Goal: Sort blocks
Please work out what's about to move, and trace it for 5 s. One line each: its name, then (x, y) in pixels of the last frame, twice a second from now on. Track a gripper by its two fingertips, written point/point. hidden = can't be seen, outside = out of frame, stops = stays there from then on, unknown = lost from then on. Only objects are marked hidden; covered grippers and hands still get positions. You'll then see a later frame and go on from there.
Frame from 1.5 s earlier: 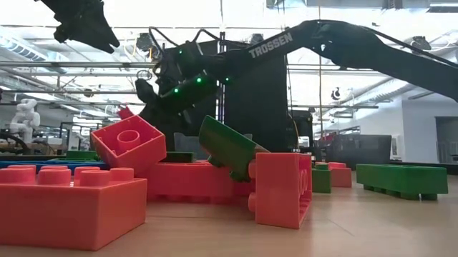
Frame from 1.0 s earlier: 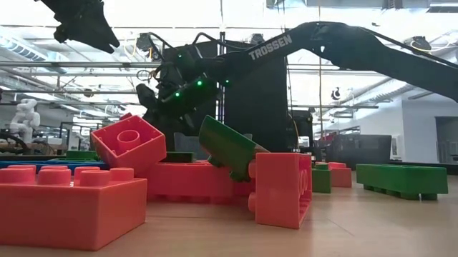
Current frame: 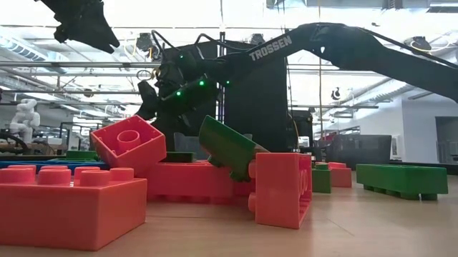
small blue block: hidden hidden hidden hidden hidden hidden (262, 72) (317, 78) (333, 134) (341, 151) hidden
robot's right gripper: (129, 120)/(141, 128) (164, 75)/(168, 82) (182, 145)/(180, 145) (182, 155)/(179, 153) (191, 176)/(189, 173) (198, 158)/(198, 157) (262, 75)/(262, 76) (320, 80)/(323, 80) (330, 143)/(336, 144) (331, 150)/(343, 151) (287, 64)/(294, 84)

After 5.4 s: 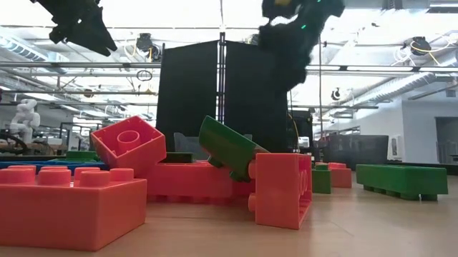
red block: hidden hidden hidden hidden hidden hidden (148, 93) (141, 109) (128, 114) hidden hidden
robot's right gripper: (265, 92)/(270, 102) (218, 145)/(232, 153) (215, 174)/(231, 178) (233, 191)/(240, 191) (176, 117)/(184, 120) (170, 85)/(177, 90) (136, 87)/(143, 93) (132, 100)/(138, 106) (123, 106)/(128, 114) (125, 112)/(131, 118) (125, 107)/(136, 119)

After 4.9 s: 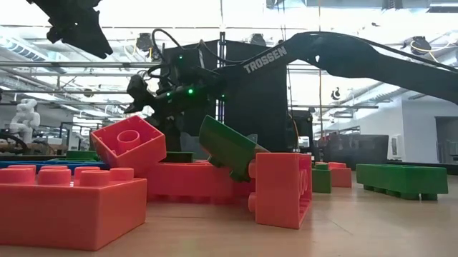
small blue block: hidden hidden hidden hidden hidden (215, 67) (286, 75) (327, 115) hidden hidden hidden
robot's right gripper: (125, 109)/(136, 120) (117, 59)/(125, 70) (140, 90)/(143, 96) (133, 158)/(140, 158) (145, 169)/(147, 168) (193, 82)/(194, 84) (289, 73)/(290, 74) (327, 124)/(331, 123) (338, 145)/(341, 144) (317, 132)/(328, 132) (272, 69)/(274, 80)

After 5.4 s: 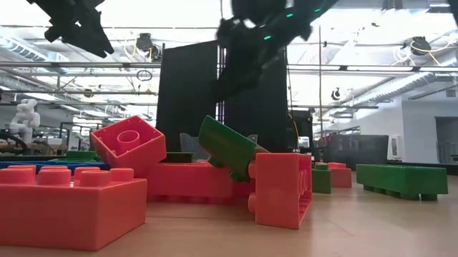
small blue block: hidden hidden hidden hidden hidden hidden (333, 116) (342, 143) hidden hidden hidden
robot's right gripper: (207, 94)/(210, 102) (173, 121)/(174, 124) (172, 171)/(174, 170) (177, 172)/(178, 172) (211, 79)/(213, 80) (296, 76)/(298, 77) (333, 123)/(336, 122) (341, 147)/(345, 146) (331, 142)/(344, 140) (267, 65)/(271, 75) (211, 45)/(211, 55)

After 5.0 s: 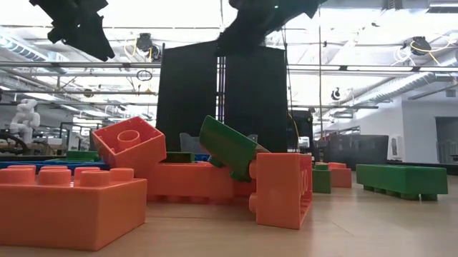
long blue block: (205, 161) (205, 161) (205, 161) (205, 161) (205, 161) (172, 106) (232, 97) (293, 107) (335, 133) (346, 147) hidden
robot's right gripper: (211, 45)/(211, 55) (195, 97)/(189, 101) (195, 115)/(184, 115) (202, 180)/(190, 176) (197, 181)/(194, 179) (176, 113)/(175, 113) (229, 106)/(229, 106) (297, 109)/(298, 108) (338, 136)/(340, 135) (345, 142)/(349, 141) (340, 143)/(349, 141)

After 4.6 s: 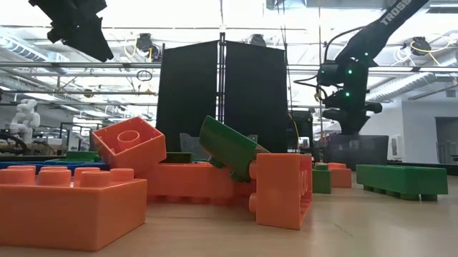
long blue block: hidden hidden hidden hidden hidden hidden hidden hidden hidden (177, 73) (266, 86)
robot's right gripper: (346, 142)/(349, 141) (335, 139)/(344, 138) (280, 60)/(283, 70) (196, 36)/(195, 48) (153, 83)/(146, 86) (145, 121)/(127, 114) (147, 171)/(128, 160) (142, 179)/(132, 171) (144, 164)/(141, 160) (185, 73)/(185, 74) (284, 93)/(286, 93)

